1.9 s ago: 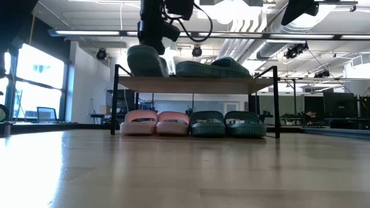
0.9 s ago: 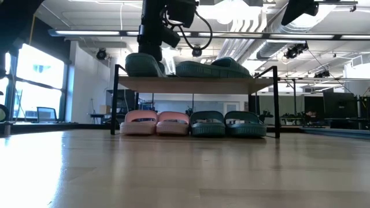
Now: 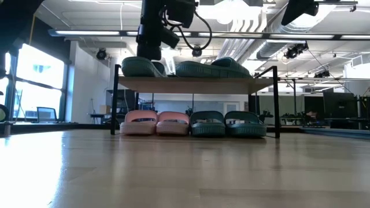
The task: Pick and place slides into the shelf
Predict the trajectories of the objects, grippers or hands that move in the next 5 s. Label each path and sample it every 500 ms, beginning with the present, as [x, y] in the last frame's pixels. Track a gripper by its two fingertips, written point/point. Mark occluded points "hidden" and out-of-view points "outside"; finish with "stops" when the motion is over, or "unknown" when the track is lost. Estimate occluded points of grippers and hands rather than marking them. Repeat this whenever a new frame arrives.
robot's left gripper: [142, 62]/[142, 67] [142, 61]/[141, 67] [143, 55]/[143, 61] [145, 24]/[145, 28] outside outside outside outside outside outside outside
robot's right gripper: [282, 25]/[282, 25] [282, 25]/[282, 25] [281, 25]/[281, 25] [281, 25]/[281, 25] [252, 16]/[252, 16] [242, 29]/[242, 29] [245, 23]/[245, 23] [250, 27]/[250, 27] [251, 28]/[251, 28] [250, 27]/[250, 27] [246, 25]/[246, 25]

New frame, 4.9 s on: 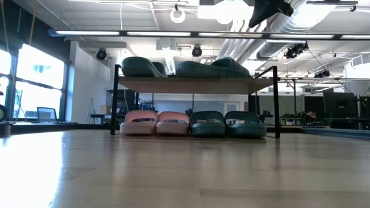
dark green slide sandal: [214, 69] [214, 69] [214, 69] [214, 69] [214, 69] [214, 69] [218, 68] [196, 34] [184, 32] [183, 62] [179, 69]
robot's left gripper: outside outside outside outside [91, 0]/outside [91, 0]/outside [91, 1]/outside [91, 5]/[90, 1] stops
robot's right gripper: [249, 27]/[249, 27] [230, 20]/[231, 21] [208, 33]/[215, 35] [214, 54]/[220, 53] [214, 57]/[221, 55] [224, 70]/[230, 66] [226, 65]/[226, 65] [208, 33]/[208, 33] [185, 19]/[185, 19] [182, 55]/[182, 55] [178, 64]/[178, 64]

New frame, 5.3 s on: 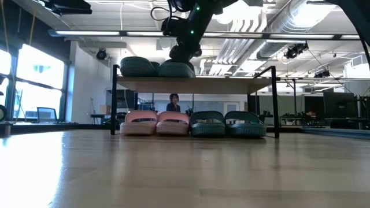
robot's right gripper: [176, 64]/[176, 64] [175, 65]/[175, 65] [172, 69]/[174, 67] [172, 69]/[175, 66] [174, 64]/[177, 61] [180, 46]/[184, 44] [195, 55]/[195, 55] [195, 69]/[195, 69] [190, 71]/[190, 71] [195, 66]/[195, 66] [230, 19]/[230, 19]

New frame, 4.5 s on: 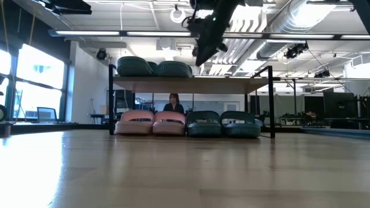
robot's left gripper: [90, 9]/[90, 6] [90, 8]/[90, 4] [91, 4]/outside [91, 5]/outside [90, 7]/[89, 2] [90, 7]/[89, 2] [90, 7]/[89, 2] outside outside outside outside
robot's right gripper: [195, 66]/[195, 66] [230, 19]/[230, 19] outside [260, 79]/[260, 79] [250, 126]/[250, 126] [244, 124]/[244, 124] [243, 123]/[243, 123] [208, 18]/[208, 18] outside outside outside

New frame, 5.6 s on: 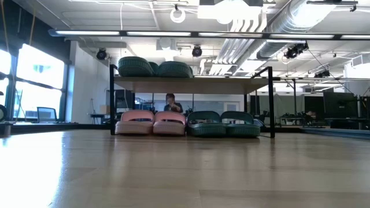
robot's left gripper: outside [85, 5]/outside [92, 24]/[95, 17] [98, 42]/[100, 37] [101, 55]/[99, 52] stops
robot's right gripper: outside outside outside [295, 9]/[295, 9] [287, 34]/[287, 34] [284, 49]/[284, 49] [284, 58]/[284, 58] stops

